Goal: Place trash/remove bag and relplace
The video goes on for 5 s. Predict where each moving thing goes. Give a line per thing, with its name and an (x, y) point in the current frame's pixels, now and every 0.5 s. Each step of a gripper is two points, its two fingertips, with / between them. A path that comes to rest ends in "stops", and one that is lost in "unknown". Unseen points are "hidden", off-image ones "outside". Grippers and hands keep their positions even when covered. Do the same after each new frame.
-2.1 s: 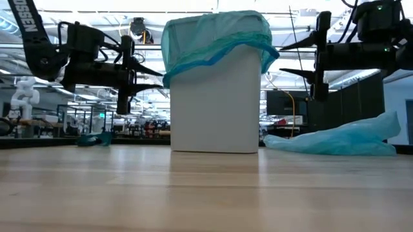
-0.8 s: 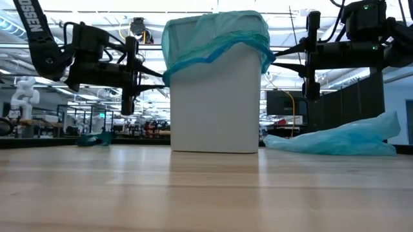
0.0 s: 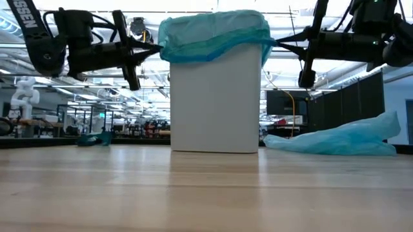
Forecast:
teal trash bag filled with rubbish: (216, 62) (216, 57) (215, 54) (215, 53) (215, 53) (214, 53) (214, 53) (214, 52) (214, 52) (214, 48) hidden
robot's left gripper: (163, 38)/(163, 38) (157, 14)/(157, 14) outside outside (174, 6)/(174, 6) (168, 38)/(167, 22) (163, 50)/(162, 32) (161, 59)/(163, 41) (171, 45)/(171, 30) outside outside
robot's right gripper: (273, 42)/(273, 42) (274, 22)/(274, 22) outside outside outside outside outside outside outside outside outside

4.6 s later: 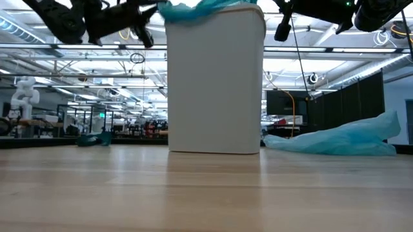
robot's right gripper: outside outside outside outside outside outside outside/(267, 6) outside/(271, 14) (272, 7)/(271, 20) (273, 0)/(271, 13) outside/(271, 9)

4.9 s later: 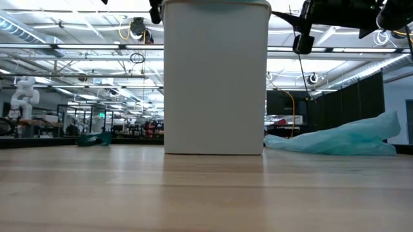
robot's left gripper: outside outside outside outside outside outside outside (162, 3)/outside stops
robot's right gripper: outside/(271, 10) outside/(272, 5) outside outside outside (275, 1)/(273, 14) (270, 11)/(268, 24) (260, 3)/(259, 15) (263, 3)/(263, 16) (261, 11)/(262, 24) (259, 3)/(259, 16)

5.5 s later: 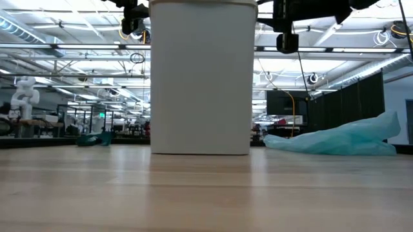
robot's left gripper: (161, 5)/outside (162, 4)/outside (163, 1)/outside outside (150, 13)/(152, 2) outside outside outside outside outside outside
robot's right gripper: (250, 7)/(251, 19) outside outside outside outside outside outside outside outside outside outside

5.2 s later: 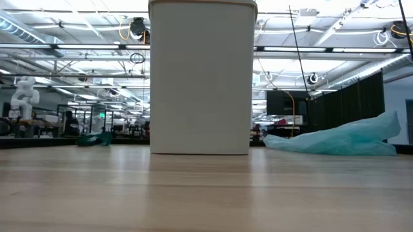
teal trash bag filled with rubbish: hidden hidden hidden hidden (203, 45) (196, 89) (184, 97) stops
robot's right gripper: outside outside outside outside outside outside outside outside (235, 58)/(236, 59) (216, 81)/(216, 81) (210, 85)/(210, 85)

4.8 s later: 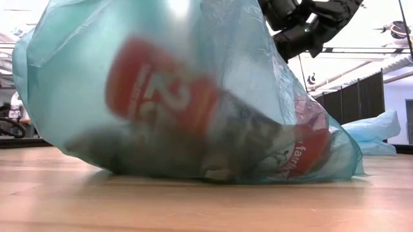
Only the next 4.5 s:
robot's right gripper: (214, 82)/(214, 82) (198, 92)/(198, 92) (177, 85)/(177, 85) (186, 68)/(186, 68) (232, 19)/(232, 21) outside/(239, 21) (241, 8)/(242, 32) (233, 32)/(234, 53) (236, 30)/(238, 52) (224, 27)/(225, 51)

